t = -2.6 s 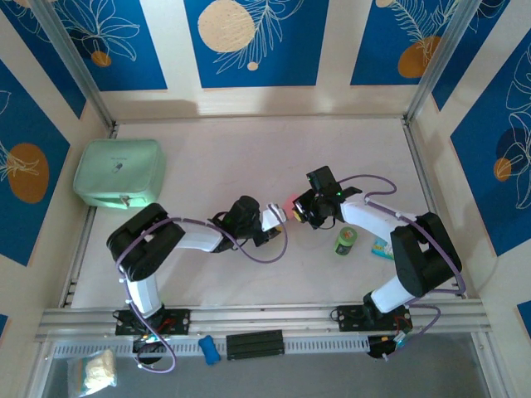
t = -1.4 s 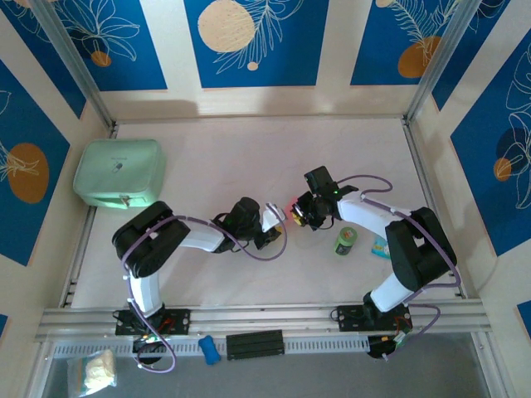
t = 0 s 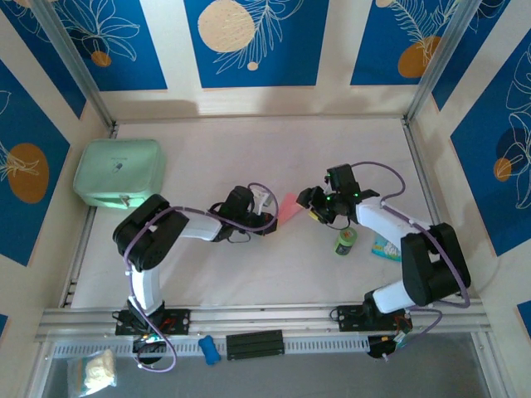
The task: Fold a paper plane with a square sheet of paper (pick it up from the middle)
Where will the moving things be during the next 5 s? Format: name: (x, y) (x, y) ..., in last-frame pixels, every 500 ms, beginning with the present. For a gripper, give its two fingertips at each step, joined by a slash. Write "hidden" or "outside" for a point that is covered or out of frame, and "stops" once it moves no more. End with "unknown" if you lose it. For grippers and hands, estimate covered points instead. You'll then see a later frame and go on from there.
pink folded paper: (285, 211) (280, 210) (277, 210) (277, 210) (277, 210) (275, 210) stops
robot's left gripper: (278, 224)/(278, 224) (276, 221)/(276, 221) (275, 221)/(275, 221) (274, 220)/(276, 219) (274, 220)/(276, 219) (271, 220)/(275, 218) stops
robot's right gripper: (300, 203)/(310, 212) (291, 207)/(303, 214) (285, 208)/(297, 213) (283, 209)/(296, 215) (282, 209)/(297, 215) (282, 209)/(297, 215) (283, 209)/(297, 215) (283, 209)/(297, 215) (282, 209)/(297, 215) (278, 212)/(290, 218) (274, 207)/(283, 213)

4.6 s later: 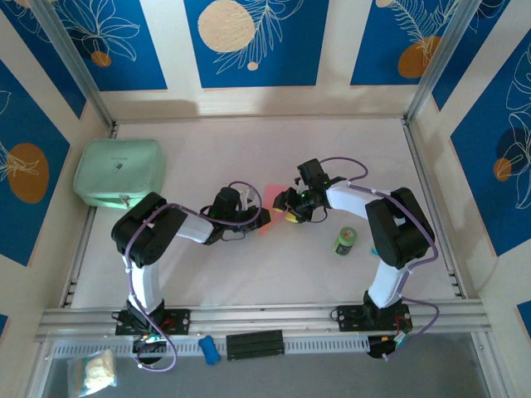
pink folded paper: (272, 207) (272, 207) (273, 207) (276, 206) (279, 204) (281, 206) (285, 208) (287, 210) stops
robot's left gripper: (268, 219)/(271, 217) (268, 219)/(272, 217) (266, 216)/(271, 215) (271, 218)/(278, 223) (272, 216)/(278, 223) (274, 219)/(276, 221) (274, 224)/(274, 225) (276, 226)/(277, 227) (276, 226)/(277, 228) (274, 226)/(277, 229) (271, 227)/(276, 233)
robot's right gripper: (276, 209)/(287, 216) (276, 208)/(283, 213) (285, 213)/(285, 213) (286, 209)/(286, 209) (288, 211)/(288, 211) (287, 212)/(288, 213) (291, 207)/(301, 218) (298, 210)/(309, 220) (293, 210)/(305, 221) (291, 220)/(296, 225) (294, 222)/(294, 222)

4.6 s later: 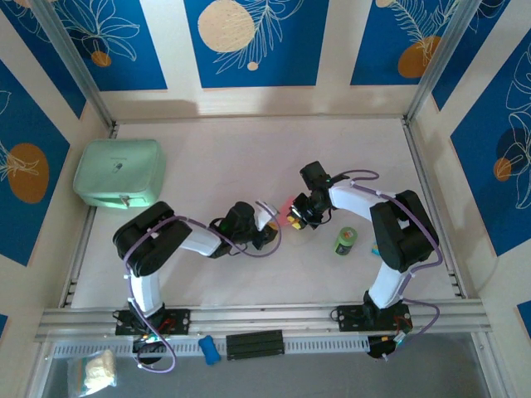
robot's right gripper: (293, 221)/(295, 224) (294, 222)/(294, 222) (293, 220)/(293, 220) (292, 220)/(292, 220) (292, 215)/(297, 220) (299, 206)/(308, 216) (300, 202)/(310, 211) (284, 211)/(297, 218) stops

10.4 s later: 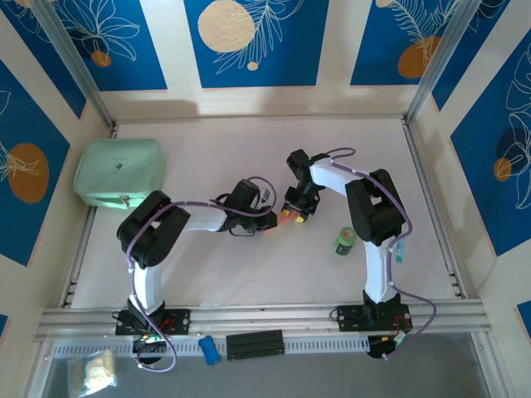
robot's right gripper: (289, 218)/(298, 222) (288, 216)/(297, 220) (290, 196)/(301, 201) (281, 210)/(281, 210) (282, 213)/(282, 213) (282, 212)/(282, 212) (284, 215)/(284, 215) (291, 213)/(291, 213) (298, 207)/(300, 209) (303, 207)/(318, 212) (304, 207)/(316, 211)

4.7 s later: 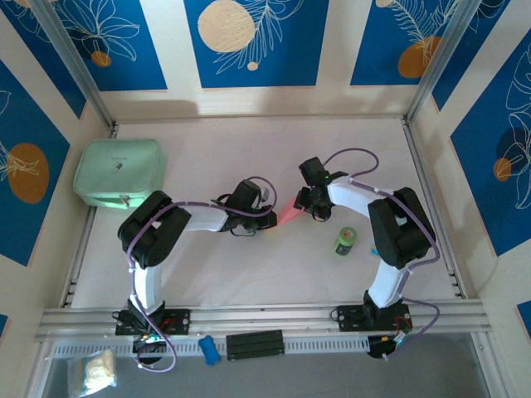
robot's left gripper: (276, 223)/(276, 223) (276, 224)/(276, 224) (282, 218)/(283, 217) (286, 218)/(286, 218) stops
robot's right gripper: (303, 207)/(317, 212) (307, 209)/(315, 212) (308, 210)/(316, 213) (308, 210)/(316, 213) (307, 208)/(315, 212) (301, 202)/(304, 203) (297, 207)/(297, 207) (305, 205)/(306, 205) (315, 203)/(316, 204) (324, 201)/(326, 203) (312, 204)/(313, 205)

